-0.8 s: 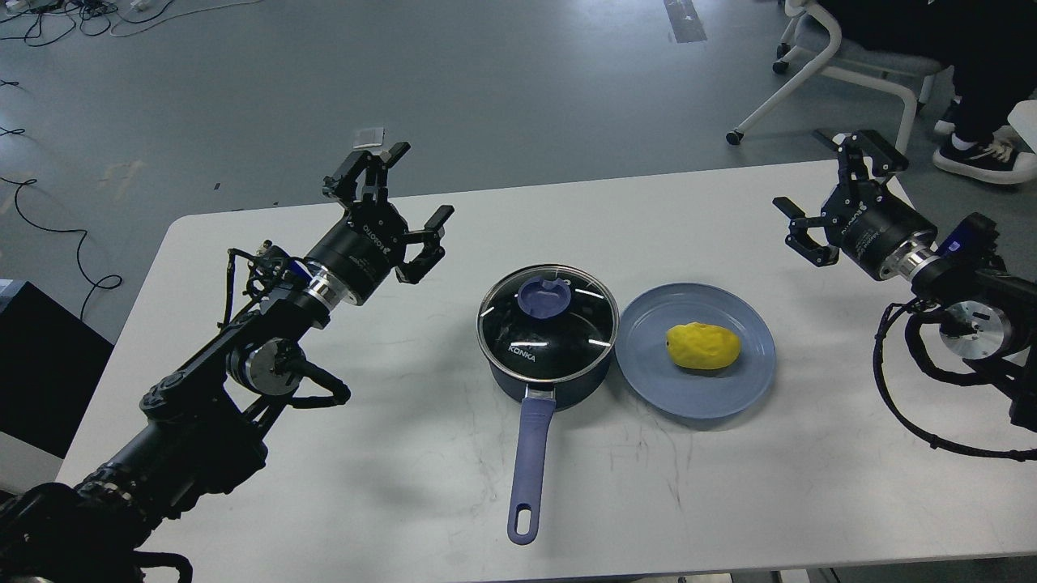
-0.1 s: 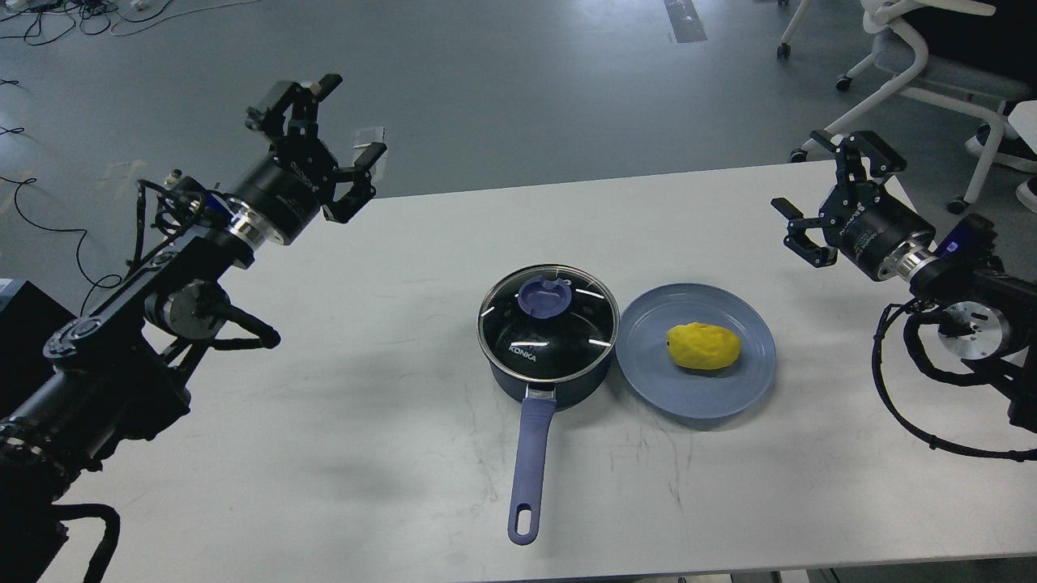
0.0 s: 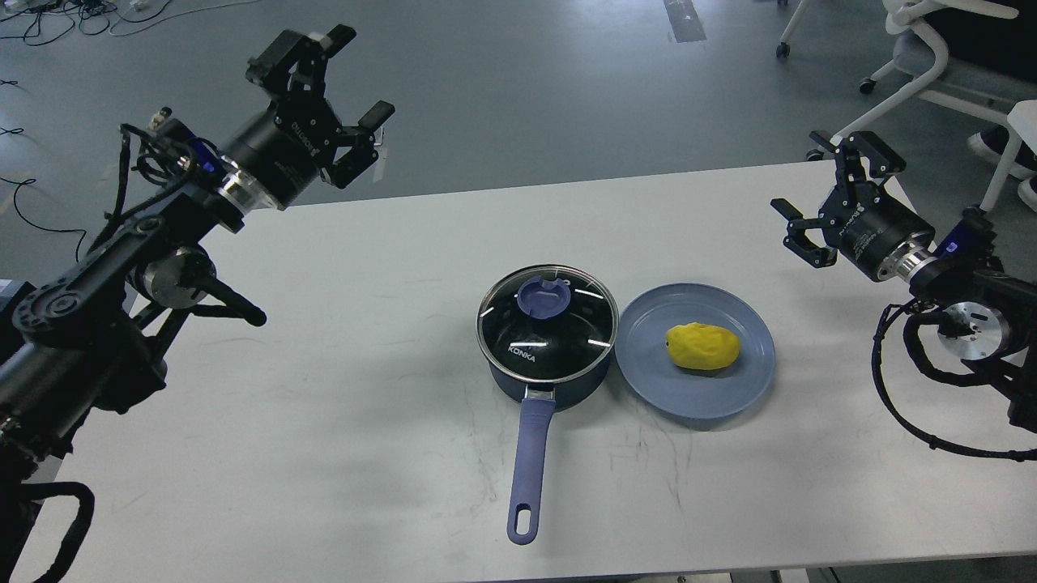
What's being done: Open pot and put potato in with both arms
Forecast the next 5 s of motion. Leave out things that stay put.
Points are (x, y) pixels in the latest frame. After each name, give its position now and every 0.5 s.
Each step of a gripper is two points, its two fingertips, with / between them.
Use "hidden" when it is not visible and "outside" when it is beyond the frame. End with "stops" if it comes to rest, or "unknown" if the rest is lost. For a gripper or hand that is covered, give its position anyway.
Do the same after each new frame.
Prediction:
glass lid with blue knob: (548, 322) (548, 322) (548, 322) (548, 322) (551, 316) (469, 291) (369, 325) (306, 379) stops
robot's left gripper: (342, 18)/(382, 90) (566, 182)/(523, 164) (577, 300)/(536, 253) (572, 317)/(533, 274) (569, 304)/(551, 284) (517, 261)/(498, 239) (344, 327)/(324, 310) (321, 362)/(296, 348) (325, 370)/(279, 348) (306, 131)/(297, 177) (308, 116)/(344, 175)
robot's right gripper: (820, 132)/(780, 194) (821, 132)/(781, 194) (820, 133)/(781, 195) (821, 133)/(782, 195) (821, 133)/(782, 195) (820, 135)/(781, 197) (819, 136)/(780, 198) (819, 139)/(781, 201) (820, 139)/(782, 201) (817, 139)/(779, 201) (765, 188)/(749, 249)

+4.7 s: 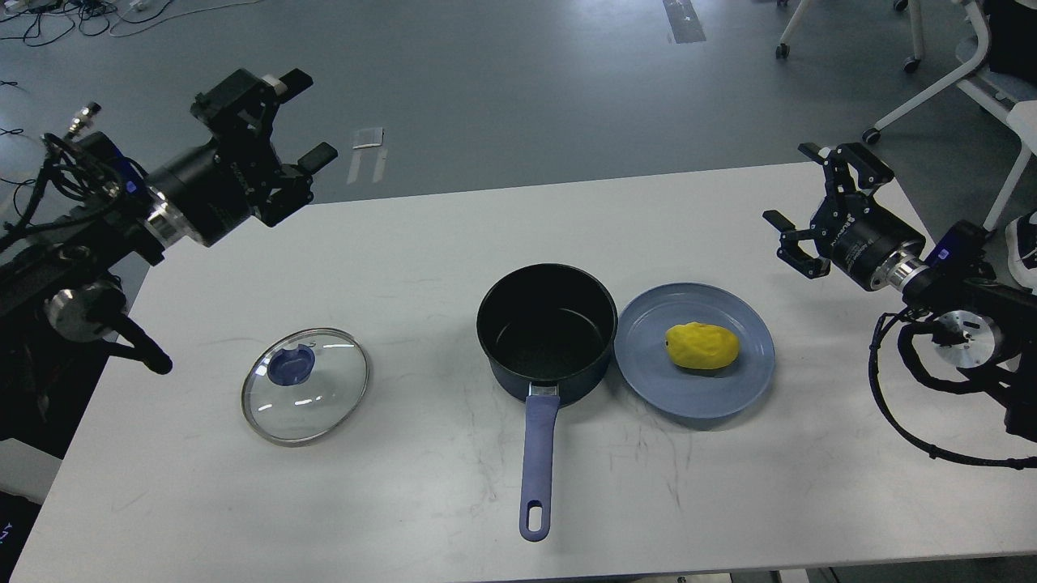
yellow potato: (703, 345) (703, 345) (703, 345) (703, 345) (703, 345) (702, 329) (699, 288) (598, 302) (564, 305) (554, 311) (542, 323)
robot's left gripper: (301, 68)/(328, 136) (289, 118)/(331, 174) (285, 110)/(328, 167) (267, 104)/(312, 162) (267, 104)/(312, 162) (265, 102)/(310, 160) (262, 100)/(308, 158) (263, 99)/(309, 157) (262, 98)/(308, 156) (260, 98)/(306, 156) (252, 95)/(299, 154)
robot's right gripper: (807, 145)/(771, 207) (775, 152)/(777, 212) (724, 232)/(776, 224) (706, 326)/(742, 279) (678, 359)/(705, 307) (680, 361)/(690, 339) (695, 307)/(696, 304) (570, 288)/(576, 280) (540, 305)/(551, 295) (534, 311)/(574, 273) (557, 189)/(607, 173)

